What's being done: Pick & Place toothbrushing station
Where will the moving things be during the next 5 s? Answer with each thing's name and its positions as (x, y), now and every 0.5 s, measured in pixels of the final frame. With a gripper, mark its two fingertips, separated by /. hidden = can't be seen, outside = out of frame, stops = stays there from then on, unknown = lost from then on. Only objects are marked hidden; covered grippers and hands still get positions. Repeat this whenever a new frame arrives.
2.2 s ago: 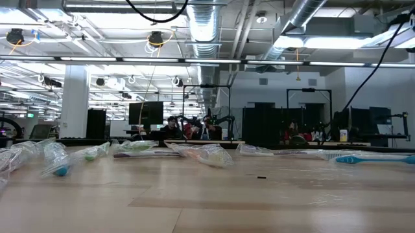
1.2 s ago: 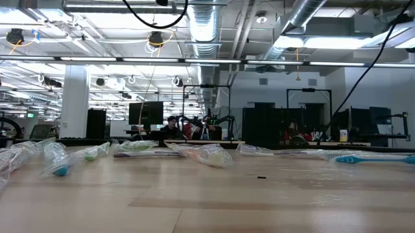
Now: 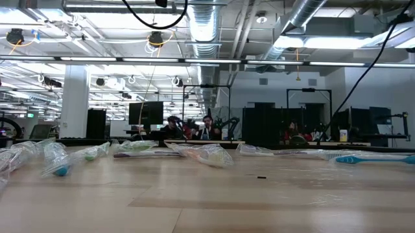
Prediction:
robot's right gripper: outside outside outside outside outside outside outside (337, 6)/(334, 16) (307, 61)/(308, 67) (276, 63)/(278, 69) (275, 74)/(277, 81)

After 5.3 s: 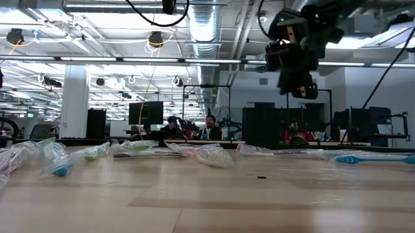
purple toothbrush in clear wrapper: (281, 152) (281, 152) (281, 152) (281, 152) (281, 152) (281, 152) (281, 152) (281, 152) (281, 152) (284, 152) (282, 134)
robot's right gripper: (280, 86)/(282, 91) (291, 111)/(292, 115) (291, 112)/(292, 116) (293, 112)/(293, 116) (296, 113)/(297, 116) (292, 120)/(293, 123) (287, 126)/(288, 131) (285, 148)/(285, 150) (284, 151)/(284, 152) (288, 153)/(288, 153) (286, 142)/(286, 143)

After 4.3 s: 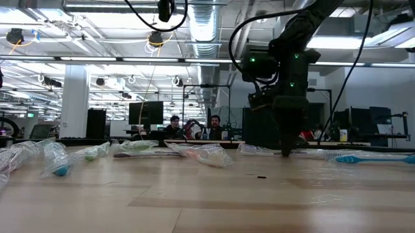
purple toothbrush in clear wrapper: (282, 152) (287, 152) (274, 106) (259, 58) (248, 18) hidden hidden hidden hidden hidden hidden
robot's right gripper: (286, 152)/(286, 153) (294, 152)/(294, 152) (262, 111)/(263, 111) (253, 59)/(253, 60) (236, 6)/(236, 7) outside outside outside outside outside outside

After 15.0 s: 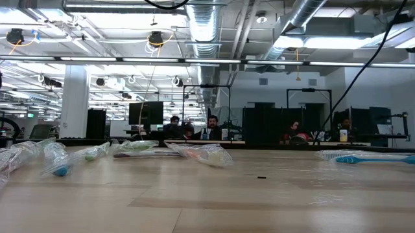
robot's left gripper: outside outside outside outside outside outside outside outside outside stops
robot's right gripper: outside outside outside outside outside outside outside/(261, 1) (312, 40)/(320, 63) (335, 76)/(345, 92) (344, 117)/(354, 125) (350, 118)/(358, 128)

